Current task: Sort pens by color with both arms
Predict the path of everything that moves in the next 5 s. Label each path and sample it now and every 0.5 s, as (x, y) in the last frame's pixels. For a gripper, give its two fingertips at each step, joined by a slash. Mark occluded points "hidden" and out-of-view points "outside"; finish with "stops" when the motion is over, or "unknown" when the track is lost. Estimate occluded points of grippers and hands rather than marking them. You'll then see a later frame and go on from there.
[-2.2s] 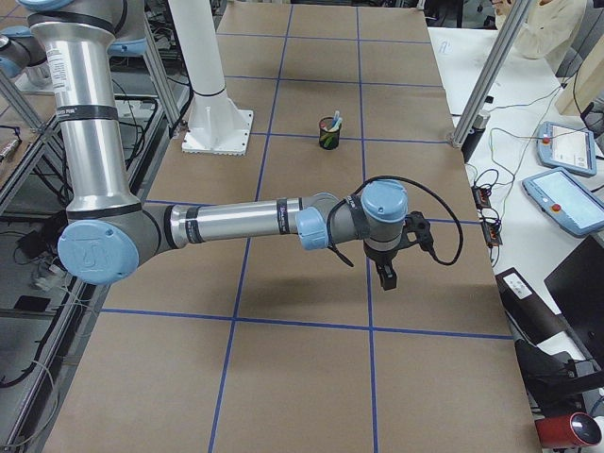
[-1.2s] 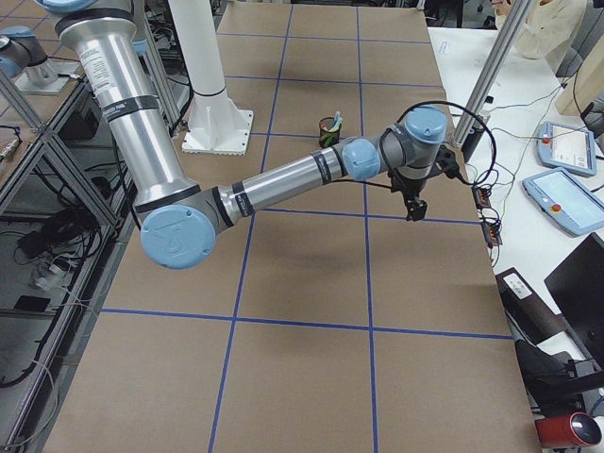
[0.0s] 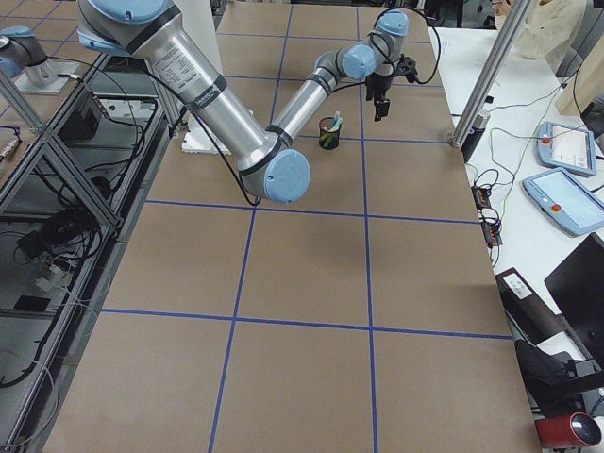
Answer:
robot's right gripper: (369, 102)/(377, 121) (365, 89)/(364, 106) (356, 92)/(349, 105) (353, 90)/(343, 99) (352, 101)/(341, 108) (346, 107)/(337, 113) (342, 111)/(334, 115) (338, 113)/(331, 116) stops

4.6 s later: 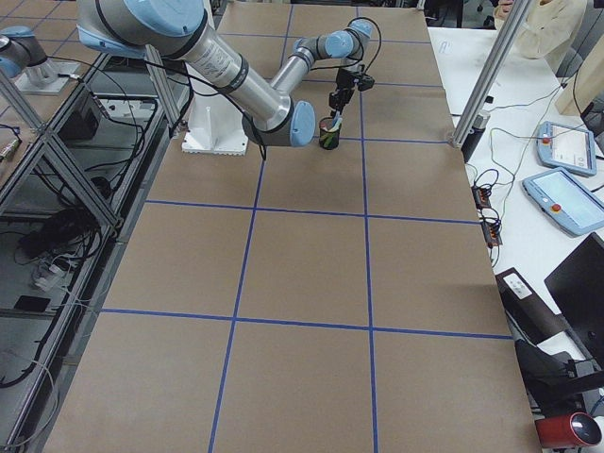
blue pen: (332, 127) (332, 127) (333, 123) (334, 111) (350, 105) (382, 107) (406, 112) (409, 129) (408, 143) (399, 154) (394, 160)
robot's left gripper: outside outside outside outside outside outside/(354, 5) (354, 20)/(353, 24) (351, 34)/(351, 39) (350, 43)/(352, 49) (351, 45)/(353, 51) (349, 52)/(351, 59)
robot's right gripper: (338, 115)/(332, 117) (338, 115)/(333, 117) (335, 116)/(333, 117) (335, 104)/(333, 105) (346, 84)/(343, 85) (381, 83)/(379, 85) (409, 102)/(408, 105) (412, 123)/(412, 126) (404, 135)/(403, 138) (398, 136)/(398, 141) (390, 137)/(390, 151)

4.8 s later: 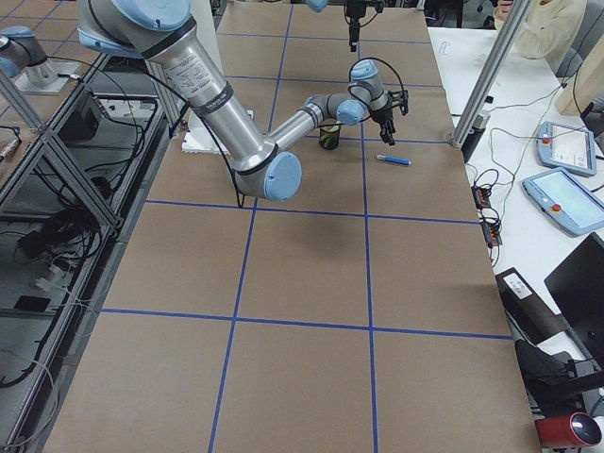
robot's left gripper: (351, 47)/(352, 52) (346, 62)/(348, 69) (339, 79)/(339, 88) (335, 92)/(332, 103) (334, 102)/(326, 114) (335, 111)/(325, 124) (335, 116)/(325, 129) (332, 117)/(322, 129) (327, 121)/(317, 132) stops
robot's right gripper: (393, 134)/(393, 145) (388, 142)/(387, 158) (383, 144)/(380, 161) (381, 145)/(378, 163) (382, 144)/(378, 162) (385, 144)/(381, 162) (388, 147)/(383, 165) stops

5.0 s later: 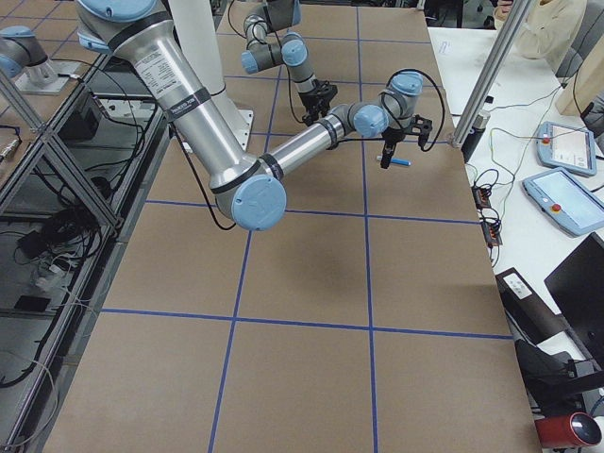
robot's left gripper: (327, 123)/(319, 132) (328, 121)/(321, 130) (328, 121)/(322, 130) (328, 122)/(323, 129) (329, 123)/(325, 128) (330, 122)/(328, 126) (331, 122)/(328, 126) (330, 118)/(327, 121) (329, 99)/(327, 102) (360, 91)/(358, 94) (391, 103)/(390, 106)

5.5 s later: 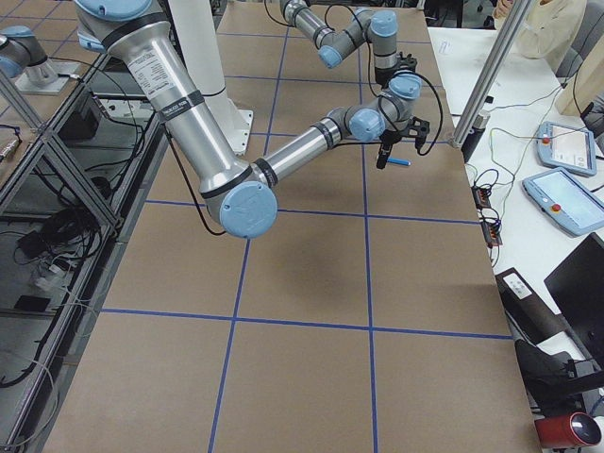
robot's left gripper: (388, 110)/(387, 113) (385, 119)/(385, 121) (386, 121)/(386, 124) (386, 119)/(384, 126) (390, 98)/(387, 104) (384, 82)/(382, 87) (378, 72)/(375, 77) (373, 67)/(369, 72) (369, 64)/(363, 69) (366, 62)/(360, 67) (365, 62)/(358, 67)
robot's right gripper: (386, 146)/(380, 167) (386, 146)/(380, 167) (386, 146)/(380, 167) (387, 144)/(381, 165) (386, 133)/(378, 152) (385, 116)/(373, 130) (375, 104)/(361, 114) (365, 105)/(349, 110) (357, 110)/(340, 112) (353, 116)/(337, 116) (342, 118)/(327, 117)

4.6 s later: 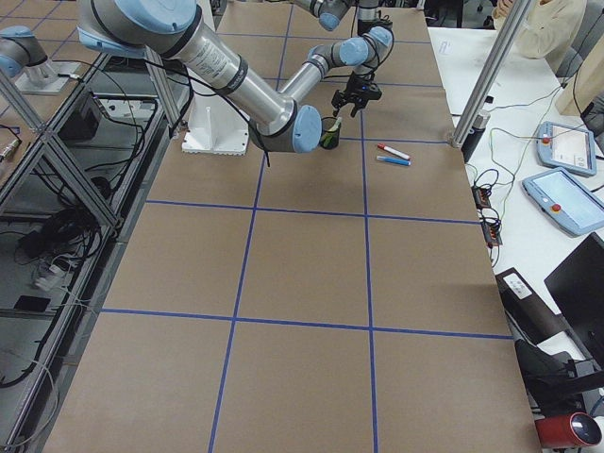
robot's right gripper: (350, 117)/(334, 116) (341, 119)/(325, 118) (339, 120)/(325, 119) (339, 120)/(326, 119) (341, 121)/(328, 120) (342, 122)/(329, 121) (341, 122)/(329, 121) (339, 122)/(330, 121) stops

